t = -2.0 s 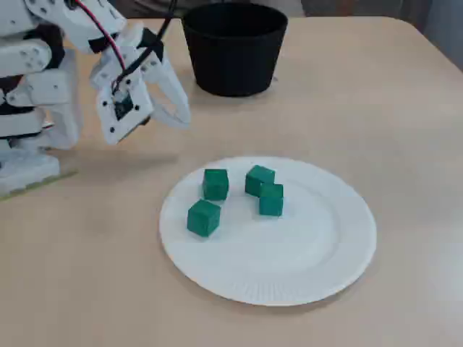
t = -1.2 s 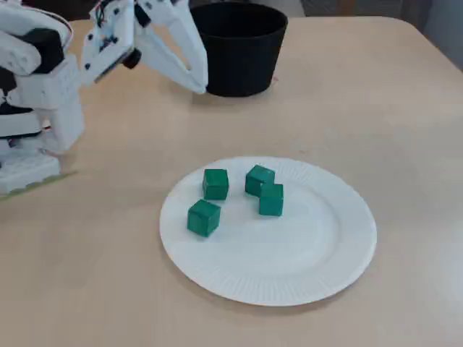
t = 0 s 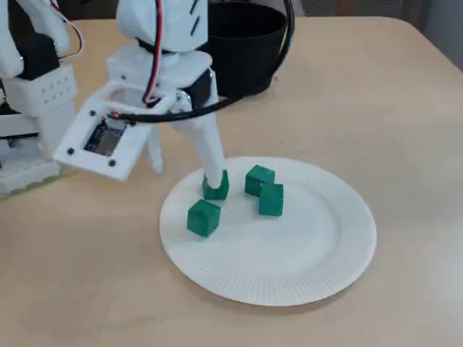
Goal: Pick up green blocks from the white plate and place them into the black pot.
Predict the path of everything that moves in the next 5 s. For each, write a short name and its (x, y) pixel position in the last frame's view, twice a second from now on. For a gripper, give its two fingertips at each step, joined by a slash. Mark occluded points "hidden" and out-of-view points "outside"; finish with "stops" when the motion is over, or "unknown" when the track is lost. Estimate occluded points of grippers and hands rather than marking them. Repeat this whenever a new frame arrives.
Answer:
green block: (203, 218) (203, 218) (206, 219) (241, 196) (288, 160) hidden hidden hidden hidden hidden hidden
gripper: (159, 175)/(209, 190) (170, 200)/(222, 220) (183, 214)/(226, 229) (207, 221)/(223, 226) (320, 61)/(336, 49) outside (230, 6)/outside (249, 43)/(250, 43) (205, 122)/(205, 122) (188, 155)/(188, 155) (221, 179)/(264, 180)

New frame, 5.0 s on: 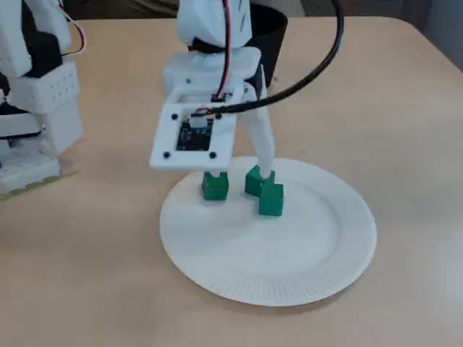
green block: (271, 200) (271, 200) (270, 200) (280, 195) hidden hidden (197, 0) hidden hidden hidden hidden
gripper: (221, 179)/(264, 180) (244, 188)/(285, 189) (253, 200)/(286, 201) (271, 202)/(289, 203) outside outside (241, 2)/outside (243, 10)/(244, 9) (211, 77)/(211, 77) (218, 126)/(220, 126) (227, 148)/(269, 152)

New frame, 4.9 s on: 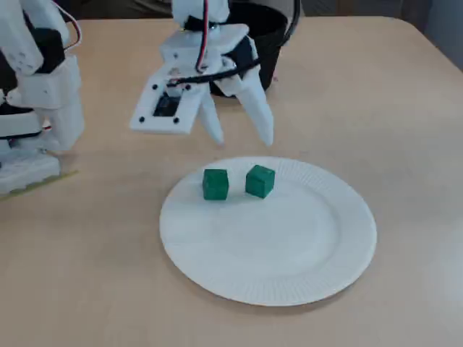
gripper: (225, 145)/(267, 148) (228, 163)/(262, 170) (239, 178)/(258, 183) (246, 180)/(285, 187) (245, 172)/(291, 182) (256, 179)/(294, 187) (259, 195)/(273, 199) (337, 88)/(353, 78) (265, 0)/outside (243, 28)/outside (256, 68)/(256, 68)

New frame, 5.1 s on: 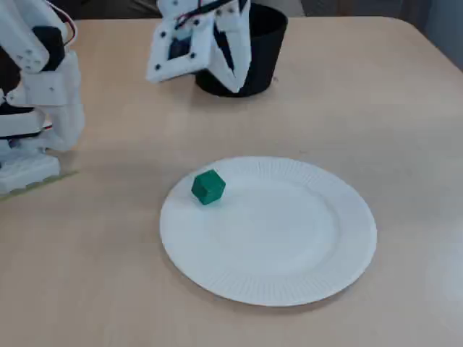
green block: (208, 187) (208, 187) (208, 187) (208, 187) (209, 186) (225, 179) (273, 161) hidden hidden hidden hidden
gripper: (243, 89)/(243, 89) (184, 129)/(184, 129) (169, 147)/(206, 173) (166, 165)/(203, 197) (174, 170)/(202, 194) (196, 182)/(210, 191) (270, 158)/(288, 161) outside (223, 16)/(232, 5) (224, 26)/outside outside

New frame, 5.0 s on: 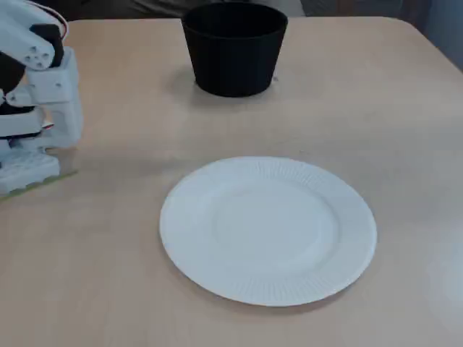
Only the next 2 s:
gripper: outside (206, 94)/(206, 94) (197, 119)/(197, 119) stops

